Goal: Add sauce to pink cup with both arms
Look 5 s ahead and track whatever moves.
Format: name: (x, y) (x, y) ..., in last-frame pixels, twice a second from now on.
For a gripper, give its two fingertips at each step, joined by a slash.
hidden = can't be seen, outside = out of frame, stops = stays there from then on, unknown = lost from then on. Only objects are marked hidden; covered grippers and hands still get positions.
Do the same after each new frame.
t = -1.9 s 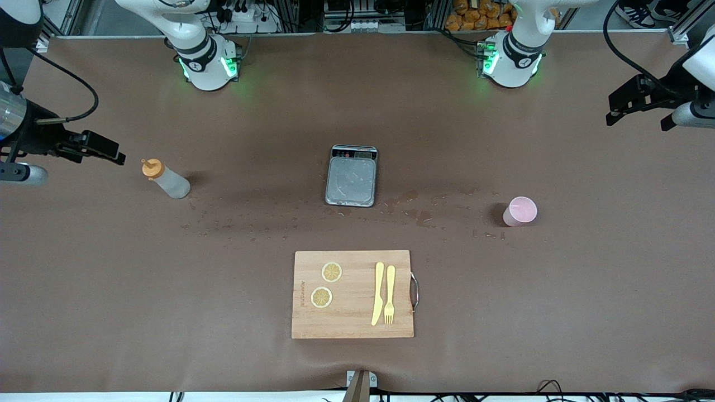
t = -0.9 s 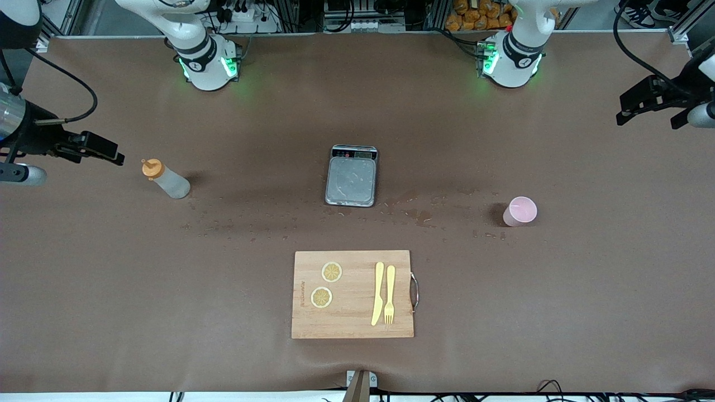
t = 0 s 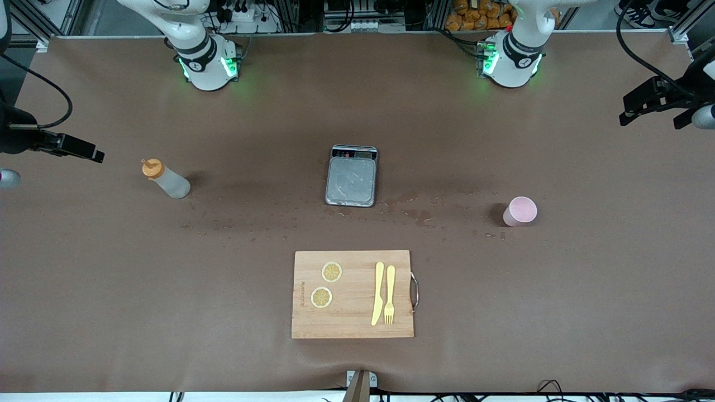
pink cup: (520, 211) (520, 211) (520, 211) (520, 211) (520, 211) (520, 211) (520, 211) (520, 211) (522, 215) (526, 218) (492, 206)
robot's left gripper: (626, 121)/(676, 123) (626, 123)/(676, 125) (621, 134)/(670, 136) (581, 184)/(620, 185) (547, 202)/(580, 203) (529, 206)/(559, 208) (522, 212)/(551, 213) (523, 212)/(540, 213) (534, 217)/(534, 217) (544, 223)/(545, 223) (513, 209)/(514, 209)
robot's right gripper: (64, 152)/(101, 158) (56, 145)/(91, 154) (55, 129)/(86, 148) (55, 118)/(77, 146) (75, 119)/(86, 152) (94, 126)/(96, 160) (116, 140)/(117, 172) (133, 155)/(132, 184) (147, 161)/(146, 188) (153, 164)/(151, 191) (165, 172)/(163, 199)

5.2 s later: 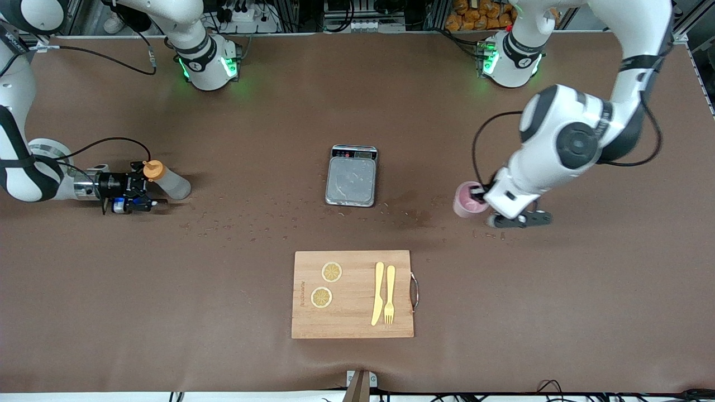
sauce bottle with orange cap: (169, 181) (170, 183) (170, 184) (168, 188) (165, 193) (166, 198) (173, 201) (191, 199) (218, 183) (244, 170) (271, 162)
pink cup: (470, 199) (389, 177) hidden hidden hidden (349, 174) stops
robot's left gripper: (483, 200)/(484, 200) (402, 175)/(403, 175) (361, 170)/(362, 170) (358, 172)/(361, 172) (349, 181)/(374, 177) (372, 184)/(406, 177) (446, 190)/(483, 181) (506, 189)/(546, 183) (547, 170)/(592, 170) (574, 137)/(624, 142) (578, 128)/(628, 135)
robot's right gripper: (169, 173)/(167, 200) (173, 174)/(171, 199) (176, 175)/(174, 196) (177, 179)/(176, 194) (177, 188)/(177, 204) (172, 192)/(172, 207) (180, 195)/(180, 211) (198, 191)/(197, 208) (220, 173)/(219, 190) (249, 162)/(246, 179) (271, 154)/(267, 170)

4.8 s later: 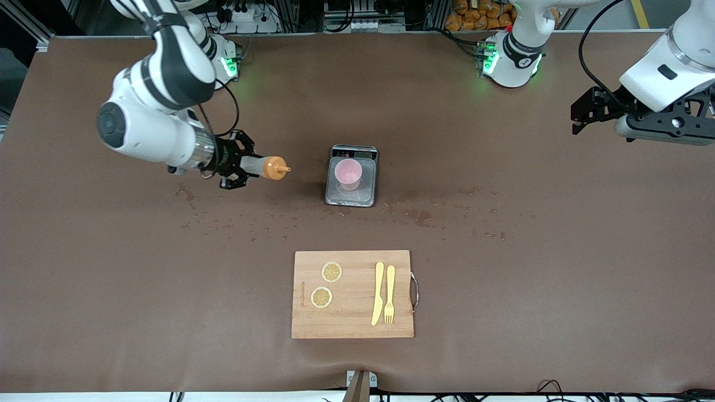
sauce bottle with orange cap: (260, 166) (290, 155) (299, 153) (295, 157) (296, 159) (299, 160) (298, 167) (295, 177) (276, 178) (249, 178) (220, 177)
robot's left gripper: (578, 130)/(628, 136) (581, 126)/(632, 132) (583, 122)/(633, 128) (580, 122)/(631, 128) (582, 119)/(632, 126) (588, 118)/(638, 125) (584, 116)/(634, 124) stops
robot's right gripper: (261, 158)/(257, 175) (283, 147)/(279, 162) (292, 144)/(288, 158) (288, 147)/(283, 161) (287, 150)/(283, 163) (290, 149)/(286, 162) (287, 158)/(282, 171) (287, 169)/(283, 183) (273, 171)/(270, 185) (246, 173)/(245, 188) (224, 173)/(224, 188)

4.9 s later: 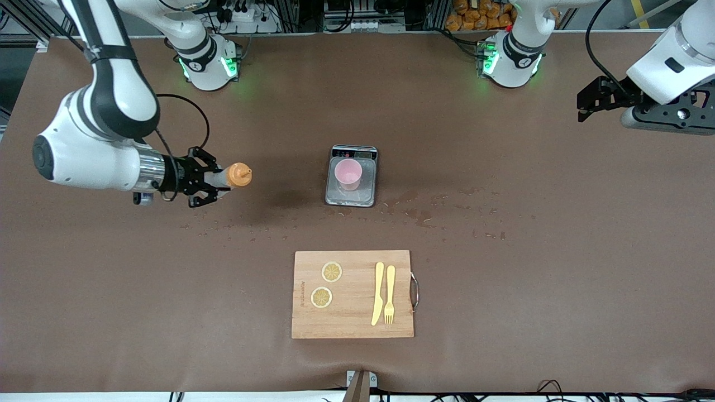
sauce bottle with orange cap: (228, 178) (193, 175) (168, 178) (161, 185) (161, 189) stops
robot's left gripper: (584, 117)/(633, 122) (580, 117)/(630, 120) (574, 116)/(623, 119) (571, 115)/(620, 119) (570, 115)/(619, 119) (569, 115)/(618, 119) (569, 115)/(617, 119) (560, 113)/(609, 118) (549, 112)/(597, 118) (553, 113)/(601, 119) (555, 114)/(603, 119)
robot's right gripper: (229, 174)/(229, 189) (196, 171)/(197, 185) (173, 172)/(174, 186) (165, 178)/(167, 190) (167, 183)/(167, 195) (173, 184)/(174, 196) (169, 180)/(170, 202) (157, 183)/(158, 211) (143, 184)/(147, 212) (119, 179)/(127, 207) (110, 170)/(124, 198)

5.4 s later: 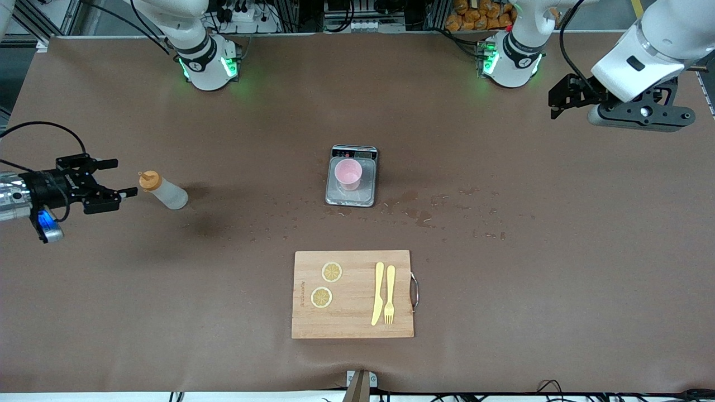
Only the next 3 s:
robot's right gripper: (119, 164)/(137, 190) (132, 150)/(158, 173) (98, 134)/(133, 146) (57, 120)/(97, 127) (52, 129)/(94, 132) (52, 132)/(95, 135) (54, 136)/(97, 138)

